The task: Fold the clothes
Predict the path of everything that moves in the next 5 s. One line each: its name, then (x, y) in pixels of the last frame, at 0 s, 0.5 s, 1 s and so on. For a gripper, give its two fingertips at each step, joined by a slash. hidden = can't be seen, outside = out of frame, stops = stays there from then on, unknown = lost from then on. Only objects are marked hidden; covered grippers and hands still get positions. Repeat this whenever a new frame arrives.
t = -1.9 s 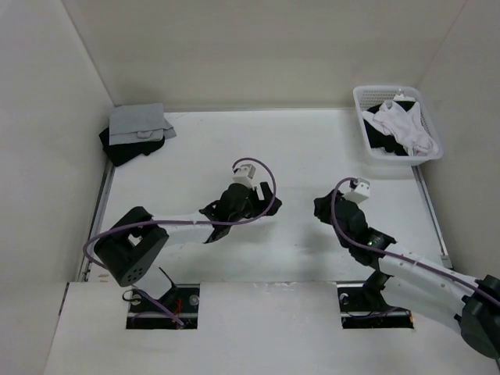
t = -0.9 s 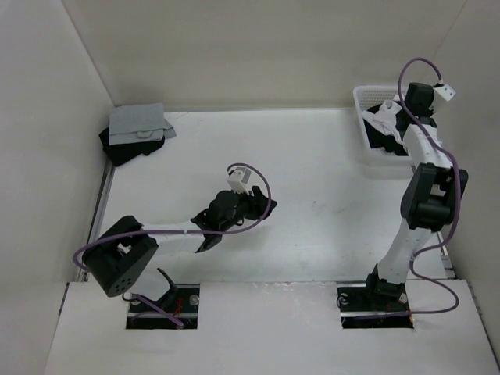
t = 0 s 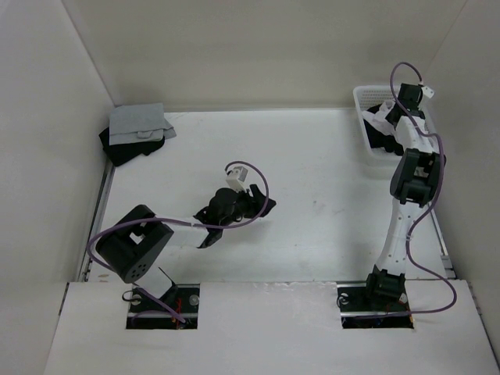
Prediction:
white tank top: (403, 127) (403, 127) (403, 127) (403, 127) (402, 122) (399, 115) (351, 153) (304, 204) (297, 212) (298, 202) (298, 202)
robot's left gripper: (263, 201)/(275, 202) (264, 202)/(275, 202) (264, 202)/(275, 202) (264, 201)/(275, 201) (263, 201)/(274, 201) (263, 201)/(274, 200) (236, 171)/(245, 169) (204, 169)/(214, 164) (220, 195)/(232, 191) (252, 234)/(261, 235) (285, 229)/(298, 236)
robot's right gripper: (395, 120)/(399, 123) (393, 124)/(393, 124) (387, 105)/(394, 111) (382, 119)/(389, 124) (386, 124)/(386, 124) (398, 85)/(398, 85) (350, 40)/(350, 40) (354, 72)/(354, 72) (276, 114)/(276, 114) (302, 126)/(302, 126) (333, 191)/(338, 195)

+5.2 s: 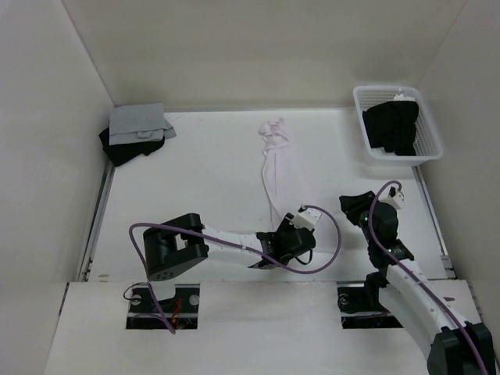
white tank top: (298, 202) (298, 202) (295, 202) (292, 202) (291, 202) (290, 201) (273, 199) (257, 198) (261, 188) stops
robot's left gripper: (289, 229)/(299, 236) (288, 230)/(292, 232) (240, 211)/(247, 212) (216, 227)/(231, 224) (238, 229)/(246, 229) (241, 227)/(245, 227) (210, 197)/(212, 196) (204, 209)/(206, 208) (208, 219)/(210, 218) (213, 218)/(215, 217) (216, 217)/(218, 216)
robot's right gripper: (341, 196)/(345, 201) (339, 197)/(343, 202) (330, 206)/(335, 211) (325, 210)/(333, 215) (325, 210)/(333, 215) (325, 210)/(333, 215) (309, 212)/(318, 216) (282, 206)/(286, 207) (290, 153)/(301, 157) (305, 217)/(314, 220) (306, 222)/(313, 225)

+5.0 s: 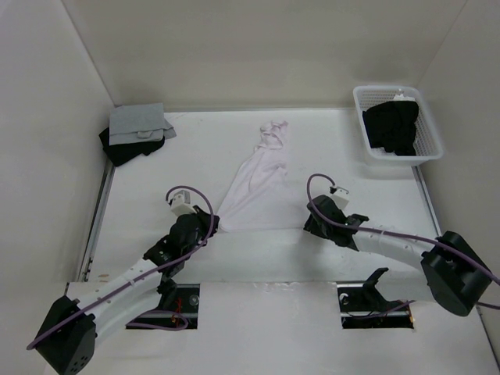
white tank top: (264, 191) (264, 191) (257, 176) (255, 201) (248, 185) (239, 73) (240, 132) (239, 185) (236, 182) (235, 166) (236, 157)
robot's left gripper: (215, 217)/(218, 216) (214, 215)/(216, 214) (186, 164)/(188, 163) (137, 124)/(139, 123) (174, 108)/(176, 107) (139, 45)/(142, 43) (170, 148)/(172, 146) (181, 219)/(183, 218) (173, 170)/(175, 168) (179, 124)/(181, 122) (183, 137)/(193, 128)
robot's right gripper: (307, 223)/(315, 227) (309, 222)/(309, 222) (333, 173)/(333, 173) (369, 118)/(369, 118) (318, 98)/(318, 98) (334, 11)/(334, 11) (314, 146)/(314, 146) (298, 253)/(298, 253) (298, 173)/(298, 173) (281, 117)/(281, 117) (284, 126)/(289, 128)

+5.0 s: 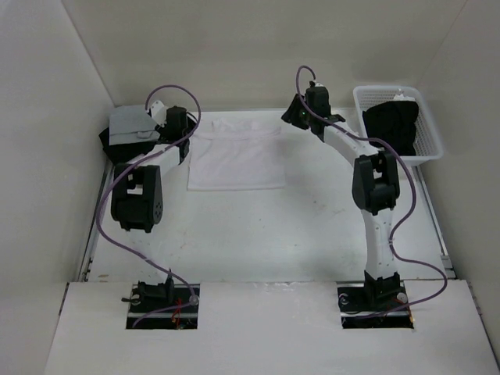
white tank top: (236, 157) (236, 157) (236, 157) (236, 159) (237, 172) (237, 199) (240, 235) (252, 211) (249, 197) (249, 210) (248, 213)
robot's left gripper: (180, 131)/(190, 122) (183, 190)/(194, 181) (186, 193)/(194, 184) (189, 189)/(191, 186) (186, 182)/(187, 181) (169, 174)/(171, 173) (179, 183)/(180, 182) (201, 163)/(203, 162) (195, 174)/(196, 173) (189, 210)/(191, 209) (187, 221)/(192, 215)
robot's right gripper: (282, 118)/(290, 121) (285, 178)/(293, 180) (282, 183)/(289, 187) (283, 186)/(285, 187) (287, 185)/(287, 185) (300, 198)/(300, 198) (310, 194)/(310, 194) (301, 162)/(301, 162) (304, 182)/(304, 182) (304, 224)/(304, 224) (301, 213)/(310, 218)

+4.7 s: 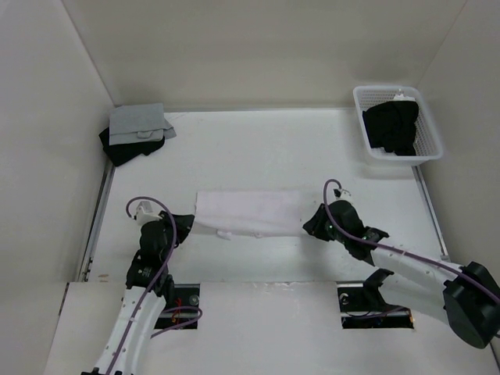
robot's left gripper: (189, 218)/(191, 215) (193, 220)/(199, 214) (200, 203)/(206, 199) (209, 201)/(216, 197) (197, 196)/(204, 191) (212, 201)/(220, 196) (230, 189)/(238, 184) (230, 178)/(237, 173) (228, 206)/(235, 202) (212, 215)/(220, 210) (208, 206)/(223, 200)
robot's right gripper: (304, 225)/(309, 227) (296, 210)/(304, 215) (295, 209)/(295, 209) (296, 189)/(296, 189) (227, 202)/(235, 202) (249, 198)/(249, 198) (258, 225)/(258, 225) (256, 223)/(259, 222) (249, 196)/(249, 196) (248, 193)/(248, 193) (252, 189)/(266, 191)

